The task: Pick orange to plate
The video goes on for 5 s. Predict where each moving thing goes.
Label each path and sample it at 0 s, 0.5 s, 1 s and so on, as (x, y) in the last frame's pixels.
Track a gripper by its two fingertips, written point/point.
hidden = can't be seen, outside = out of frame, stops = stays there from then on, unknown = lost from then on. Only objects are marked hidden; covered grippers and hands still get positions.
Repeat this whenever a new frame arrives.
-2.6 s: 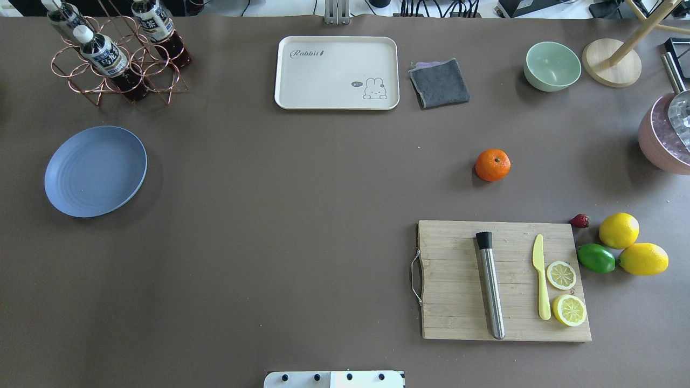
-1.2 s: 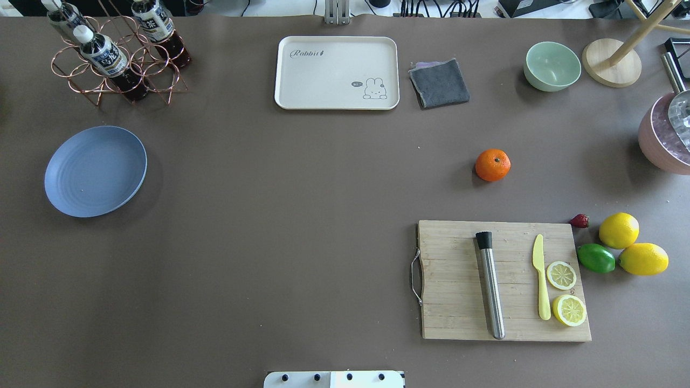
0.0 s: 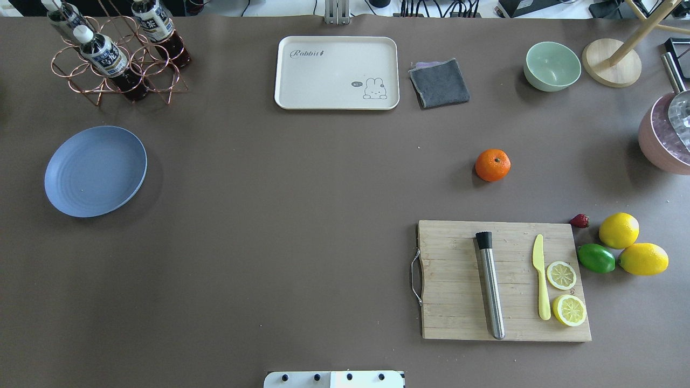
blue plate: (96, 171) (96, 171) (96, 171) (96, 171) (96, 171) (96, 171) (94, 174) (96, 176) (137, 157) (190, 142) (261, 156)
robot's left gripper: outside outside outside outside/(31, 167) (31, 176)/(63, 179) (51, 183)/(77, 186) (52, 179)/(60, 180) (53, 172)/(56, 173) (79, 141)/(80, 141) (144, 149)/(146, 149) (217, 166)/(218, 165)
robot's right gripper: outside outside outside outside (669, 114)/outside (662, 113)/outside (658, 111)/outside (655, 110)/outside (640, 110)/(685, 117) (599, 108)/(642, 113) (544, 113)/(586, 118)

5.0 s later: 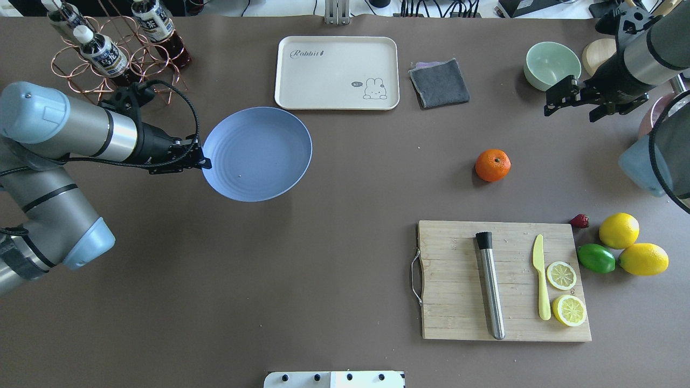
blue plate: (257, 154) (305, 178) (350, 200) (348, 196) (343, 190) stops
orange: (493, 165) (493, 165) (493, 165) (493, 165) (493, 165) (493, 165) (494, 166) (494, 164) (485, 158) (444, 160) (396, 180)
robot's left gripper: (210, 165)/(212, 164) (274, 189)/(276, 188) (305, 213)/(306, 213) (302, 209)/(304, 208) (288, 199)/(298, 194) (259, 196)/(292, 183) (254, 190)/(289, 176) (253, 188)/(288, 173) (240, 171)/(276, 160) (150, 125)/(188, 123) (16, 102)/(55, 114)
robot's right gripper: (547, 112)/(590, 117) (518, 124)/(559, 128) (500, 135)/(539, 139) (488, 143)/(527, 147) (485, 148)/(524, 151) (478, 154)/(516, 156) (477, 159)/(512, 160) (476, 160)/(504, 161) (466, 151)/(494, 153) (427, 152)/(456, 155) (381, 172)/(412, 174)

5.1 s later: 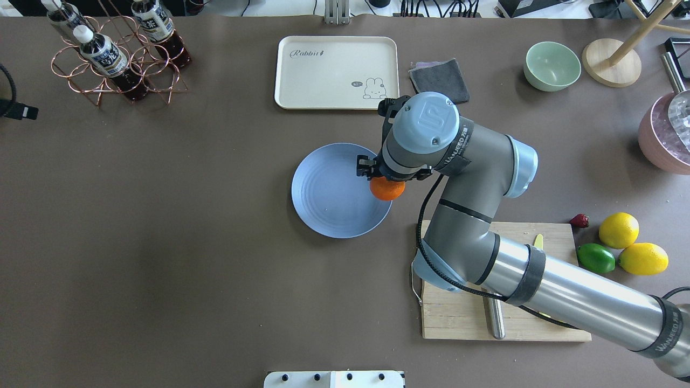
orange: (387, 183) (364, 187) (342, 191) stops
robot's left gripper: outside/(38, 113) outside outside outside outside outside outside outside outside outside outside
robot's right gripper: (373, 175)/(404, 177) (339, 187)/(370, 188) (327, 184)/(357, 185) (325, 180)/(354, 181) (320, 181)/(358, 182) (319, 167)/(360, 170) (364, 155)/(411, 157) (496, 130)/(542, 124) (650, 121)/outside outside outside

